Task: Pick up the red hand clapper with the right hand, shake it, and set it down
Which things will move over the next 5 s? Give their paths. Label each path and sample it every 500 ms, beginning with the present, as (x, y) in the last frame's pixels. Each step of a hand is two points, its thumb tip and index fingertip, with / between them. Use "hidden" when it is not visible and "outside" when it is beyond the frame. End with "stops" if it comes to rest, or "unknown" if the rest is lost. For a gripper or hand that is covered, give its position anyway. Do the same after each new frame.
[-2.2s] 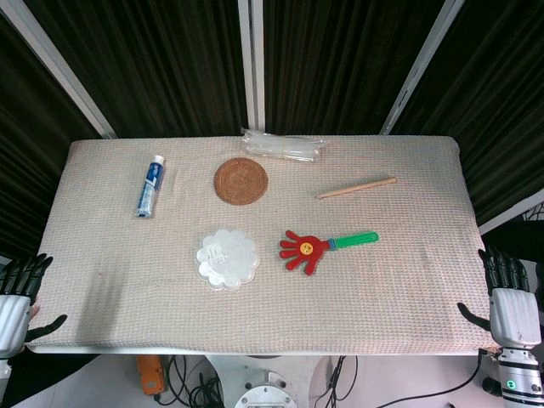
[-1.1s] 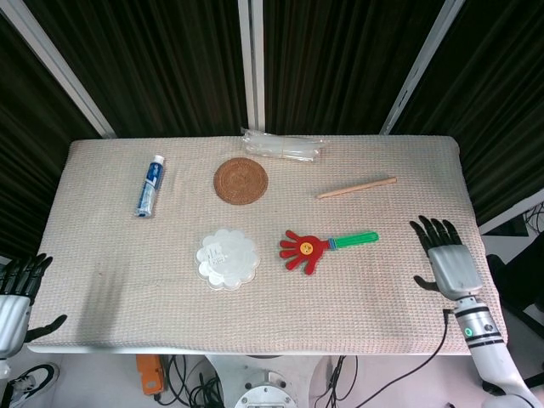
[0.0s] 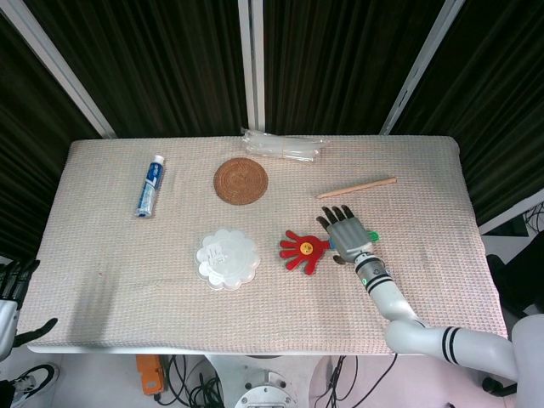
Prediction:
red hand clapper with green handle: (323, 247) (323, 247) (323, 247) (323, 246) (314, 241) (314, 231) (324, 205) (331, 197) (327, 215) (336, 217) (330, 195)
right robot hand: (334, 258)/(318, 218) (328, 253)/(317, 226) (326, 252)/(320, 235) (326, 249)/(320, 237) (317, 247)/(312, 234) (315, 237)/(313, 223) (327, 219)/(328, 200) (336, 214)/(337, 192) (332, 223)/(330, 205) (337, 224)/(333, 208) (333, 210)/(334, 190)

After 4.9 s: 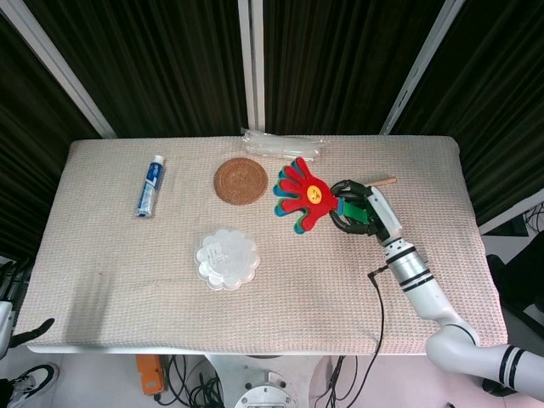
red hand clapper with green handle: (325, 201) (354, 172) (320, 211) (334, 208) (336, 181) (346, 179) (332, 215) (328, 225) (326, 240) (329, 253) (329, 255)
right robot hand: (331, 212)/(331, 192) (343, 205)/(348, 182) (326, 217)/(323, 201) (334, 214)/(330, 200) (337, 199)/(341, 176) (344, 201)/(349, 177) (334, 221)/(332, 207) (332, 231)/(331, 217) (329, 246)/(328, 232) (336, 260)/(334, 230) (378, 277)/(380, 222)

